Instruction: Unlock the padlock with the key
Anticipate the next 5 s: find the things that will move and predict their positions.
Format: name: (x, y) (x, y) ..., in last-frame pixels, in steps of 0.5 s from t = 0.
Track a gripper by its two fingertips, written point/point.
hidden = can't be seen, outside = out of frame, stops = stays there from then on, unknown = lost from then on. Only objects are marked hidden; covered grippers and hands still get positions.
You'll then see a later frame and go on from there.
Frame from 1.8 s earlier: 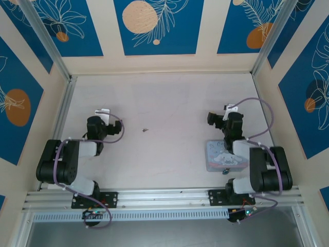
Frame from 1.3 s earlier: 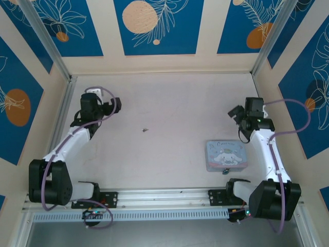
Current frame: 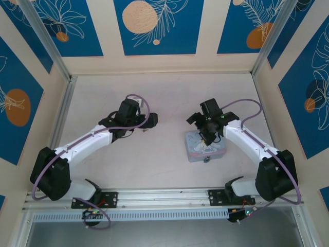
blue cartoon tin box: (206, 146) (205, 145) (204, 145) (203, 144) (199, 140) (198, 136) (197, 135) (192, 134) (187, 133) (183, 129) (182, 126)
small blue padlock: (207, 160) (207, 160) (206, 159) (204, 158) (202, 155) (203, 150) (202, 148) (195, 148) (189, 147) (185, 143) (184, 140)
robot's left gripper: (138, 117)/(155, 118) (147, 123)/(164, 124) (169, 138)/(185, 138) (178, 138)/(194, 137) (181, 140)/(196, 138) (170, 125)/(185, 121) (167, 126)/(182, 124) (170, 135)/(185, 132) (168, 133)/(183, 129) (161, 123)/(176, 118) (159, 117)/(173, 112)
robot's right gripper: (191, 123)/(203, 138) (216, 128)/(225, 145) (216, 130)/(223, 143) (220, 134)/(227, 148) (213, 138)/(217, 147) (204, 128)/(212, 139) (219, 124)/(226, 137) (208, 124)/(216, 135) (197, 129)/(205, 140) (187, 127)/(196, 137) (181, 125)/(191, 135)

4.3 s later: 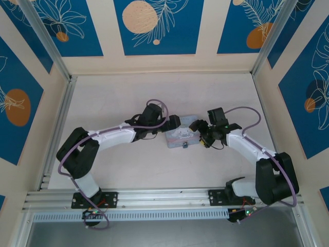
blue cartoon tin box: (183, 132) (182, 126) (182, 126) (182, 126) (179, 126) stops
small blue padlock: (185, 146) (184, 140) (184, 140) (184, 140) (180, 140) stops
robot's left gripper: (164, 127)/(178, 122) (162, 120)/(176, 115) (146, 111)/(162, 108) (135, 118)/(151, 114) (134, 125)/(149, 117) (134, 134)/(146, 123) (139, 130)/(145, 121) (140, 132)/(146, 125) (142, 132)/(146, 126) (142, 131)/(143, 130) (143, 128)/(143, 128)
robot's right gripper: (191, 129)/(200, 140) (182, 125)/(191, 135) (194, 117)/(203, 129) (198, 118)/(207, 130) (187, 120)/(197, 130) (188, 118)/(200, 130) (182, 124)/(194, 132) stops

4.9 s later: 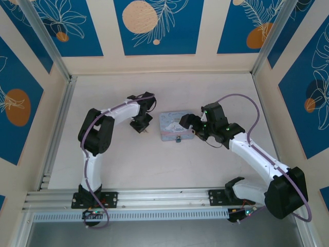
small metal key: (145, 131) (145, 124) (155, 116) (162, 109) (165, 108) (167, 108) (171, 109) (173, 114) (172, 116) stops
robot's left gripper: (143, 129)/(143, 129) (144, 120)/(144, 119) (155, 110)/(155, 110) (162, 104)/(162, 104) (164, 104)/(164, 104) (166, 105)/(166, 105) (159, 108)/(168, 104) (154, 103)/(167, 100) (163, 114)/(172, 112) (168, 114)/(173, 112) (171, 114)/(174, 113)
robot's right gripper: (181, 123)/(193, 130) (178, 125)/(190, 133) (174, 117)/(177, 123) (169, 111)/(170, 116) (167, 107)/(168, 111) (167, 107)/(167, 109) (168, 107)/(168, 108) (175, 113)/(175, 113) (173, 118)/(173, 118) stops

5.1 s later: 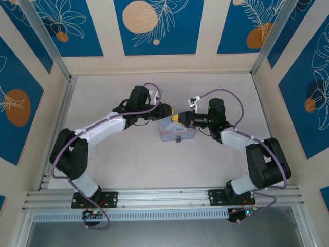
small metal key: (171, 117) (172, 117) (172, 117) (170, 115) (170, 112) (172, 110) (173, 110) (172, 110) (173, 113) (169, 120) (169, 119)
robot's left gripper: (171, 114)/(174, 113) (173, 114)/(175, 113) (174, 114)/(174, 114) (171, 111)/(171, 111) (172, 105)/(172, 105) (173, 105)/(173, 105) (174, 105)/(174, 105) (173, 104)/(173, 104) (164, 107)/(174, 102) (163, 115)/(173, 109) (166, 117)/(172, 114)
robot's right gripper: (173, 118)/(173, 118) (173, 118)/(173, 118) (173, 117)/(173, 118) (183, 111)/(185, 115) (178, 115)/(180, 117) (174, 111)/(175, 113) (173, 111)/(174, 112) (171, 111)/(171, 111) (174, 114)/(174, 114) (171, 119)/(171, 118) (171, 117)/(171, 117)

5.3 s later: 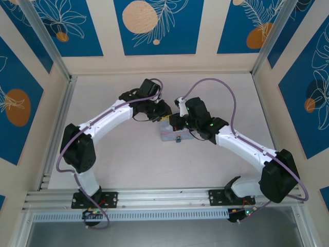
small metal key: (169, 118) (168, 117) (166, 113) (166, 103) (172, 96) (172, 96) (173, 96) (175, 98) (177, 100) (179, 104) (180, 109)
robot's left gripper: (168, 117)/(171, 115) (170, 116)/(170, 115) (165, 107)/(165, 107) (165, 96)/(165, 96) (170, 90)/(170, 90) (171, 88)/(171, 88) (172, 89)/(172, 89) (173, 91)/(173, 91) (175, 94)/(175, 94) (170, 97)/(176, 95) (174, 107)/(180, 104)
robot's right gripper: (170, 118)/(170, 118) (168, 119)/(176, 117) (187, 104)/(198, 112) (183, 103)/(185, 111) (175, 97)/(174, 104) (173, 94)/(171, 100) (175, 94)/(173, 98) (174, 95)/(173, 97) (177, 99)/(177, 99) (183, 107)/(183, 108) (183, 108)/(183, 109)

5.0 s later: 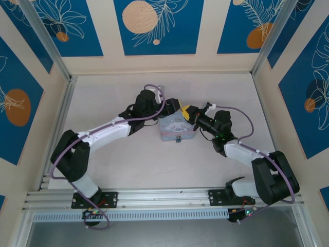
robot's left gripper: (175, 107)/(180, 104) (178, 107)/(180, 105) (180, 104)/(180, 104) (176, 104)/(176, 104) (178, 103)/(178, 103) (179, 101)/(179, 101) stops
robot's right gripper: (183, 108)/(183, 109) (183, 108)/(182, 109) (183, 107)/(182, 111) (197, 114)/(198, 120) (191, 106)/(192, 110) (182, 104)/(183, 107) stops

